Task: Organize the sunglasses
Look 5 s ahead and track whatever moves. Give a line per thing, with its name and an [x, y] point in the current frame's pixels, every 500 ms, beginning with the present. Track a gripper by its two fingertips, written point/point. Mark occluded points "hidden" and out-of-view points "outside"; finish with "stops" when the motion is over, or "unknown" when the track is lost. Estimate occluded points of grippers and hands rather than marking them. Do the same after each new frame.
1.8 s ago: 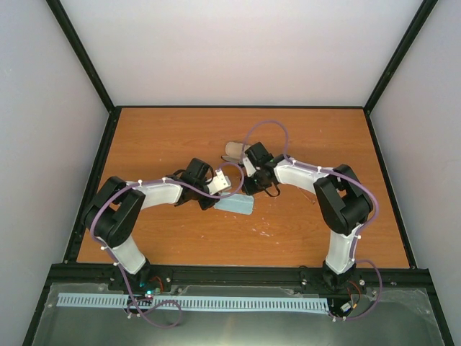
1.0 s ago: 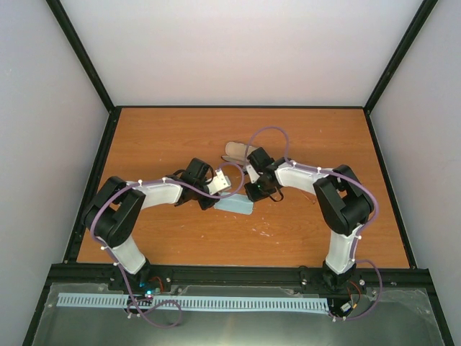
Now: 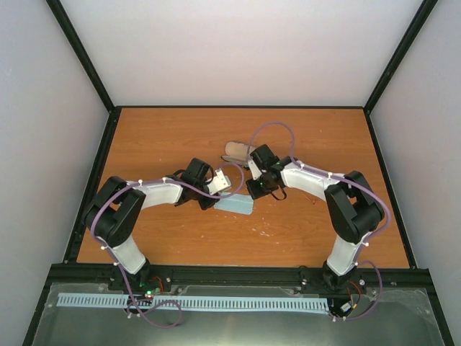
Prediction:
robot's left gripper: [219, 197]/[219, 197] [219, 198]/[219, 198] [219, 198]/[219, 198] [219, 198]/[219, 198] [219, 198]/[219, 198] [217, 199]/[217, 199] [219, 204]/[219, 204] [220, 209]/[220, 209] [220, 209]/[220, 209] [221, 202]/[220, 212] [217, 196]/[218, 219]
robot's right gripper: [252, 192]/[252, 192] [251, 197]/[255, 196] [251, 197]/[253, 196] [251, 197]/[251, 197] [251, 196]/[252, 196] [249, 186]/[250, 186] [249, 187]/[251, 186] [248, 187]/[251, 186] [238, 185]/[244, 184] [228, 192]/[233, 190] [243, 193]/[252, 191]

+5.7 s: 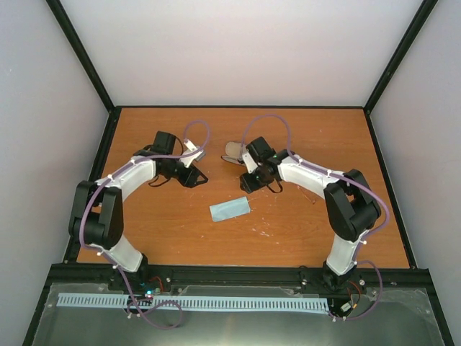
light blue cleaning cloth: [230, 209] [230, 209] [230, 209] [229, 210] [229, 210] [229, 210] [229, 210] [229, 207] [233, 195] [239, 177] [242, 163]
robot's left gripper: [200, 174]/[207, 180] [201, 178]/[208, 183] [201, 183]/[208, 189] [206, 195]/[214, 205] [204, 203]/[211, 212] [208, 203]/[213, 210] [210, 209]/[210, 209] [211, 207]/[211, 207] [218, 190]/[218, 190] [228, 167]/[228, 167] [226, 152]/[226, 152]
robot's right gripper: [242, 188]/[251, 184] [242, 200]/[251, 195] [241, 203]/[249, 198] [242, 202]/[242, 201] [242, 202]/[242, 202] [241, 202]/[242, 202] [241, 202]/[241, 202] [240, 201]/[240, 201] [246, 191]/[246, 191] [251, 172]/[251, 172] [252, 153]/[252, 153]

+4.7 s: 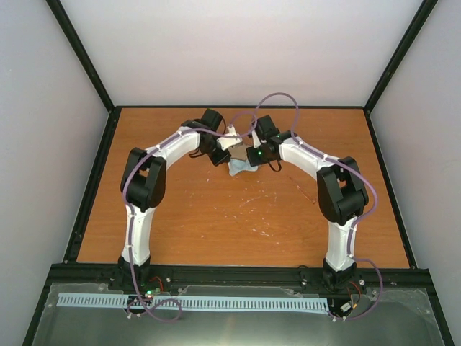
light blue cleaning cloth: [243, 167] [241, 159] [240, 161] [242, 164] [244, 165] [247, 168] hidden [253, 162] stops
beige-lined glasses case: [243, 154] [243, 154] [243, 155] [245, 157] [246, 159] [248, 161] [251, 158] [254, 156] stops
robot's left gripper: [228, 161]/[228, 161] [224, 153]/[224, 153] [225, 156]/[225, 156] [229, 160]/[229, 160] [232, 161]/[232, 161] [230, 158]/[236, 168] [223, 164]/[230, 176] [224, 162]/[228, 169] [215, 142]/[221, 148] stops
robot's right gripper: [253, 159]/[253, 159] [250, 158]/[250, 158] [252, 164]/[252, 164] [257, 169]/[257, 169] [262, 167]/[262, 167] [260, 169]/[262, 169] [262, 170]/[271, 168] [273, 162]/[283, 162] [332, 177]/[337, 180] [328, 189]/[334, 193] [327, 189]/[329, 191]

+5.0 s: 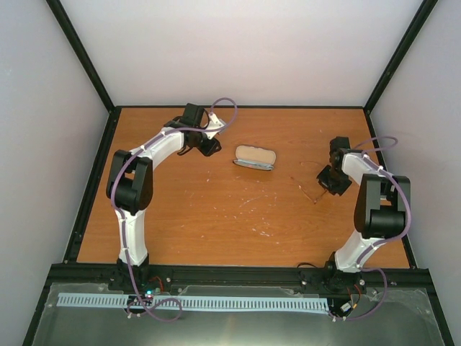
translucent pink sunglasses: [314, 182] [303, 168] [279, 159] [263, 153] [260, 144] [267, 136] [263, 137] [255, 141] [257, 147] [265, 150] [268, 153]
robot's left gripper: [213, 143]/[219, 149] [222, 131]/[228, 137] [243, 114]/[247, 118] [262, 121]/[265, 125] [262, 131]/[265, 134] [208, 126]/[212, 127] [241, 153]/[243, 155] [250, 142]/[252, 144] [248, 137]/[255, 144] [222, 96]/[225, 98] [224, 138]/[228, 140]
robot's right gripper: [327, 189]/[330, 191] [322, 178]/[322, 178] [284, 165]/[284, 165] [266, 158]/[266, 158] [264, 142]/[264, 142] [276, 138]/[276, 138] [270, 136]/[270, 136] [255, 141]/[255, 141] [256, 148]/[256, 148] [265, 150]/[265, 150] [268, 154]/[268, 154]

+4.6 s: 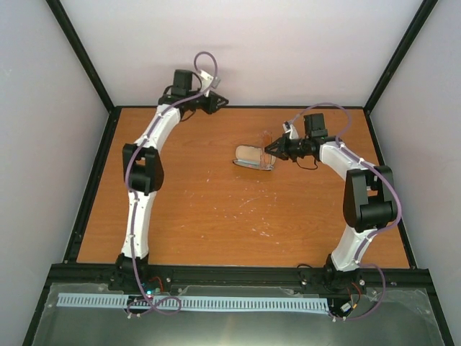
light blue cleaning cloth: [254, 164] [254, 164] [255, 166] [257, 168] [261, 170] [264, 171] [267, 171] stops
beige-lined glasses case: [255, 157] [255, 157] [256, 159] [257, 161] [256, 164] [259, 167] [264, 168] stops
translucent pink sunglasses: [267, 150] [268, 154] [270, 159] [273, 163] [275, 165] [272, 166] stops
robot's left gripper: [225, 100]/[228, 102] [224, 138]/[229, 140] [231, 143]/[239, 147] [234, 154]/[240, 157] [239, 162]/[245, 165] [244, 165]/[250, 168] [248, 165]/[254, 169] stops
robot's right gripper: [266, 150]/[266, 150] [269, 155]/[269, 155] [271, 162]/[271, 162] [274, 164]/[274, 164] [278, 164]/[278, 164] [274, 164]/[274, 164] [271, 167]/[271, 167] [269, 169]/[269, 169] [268, 168]/[271, 170] [270, 164]/[275, 167] [273, 162]/[274, 162]

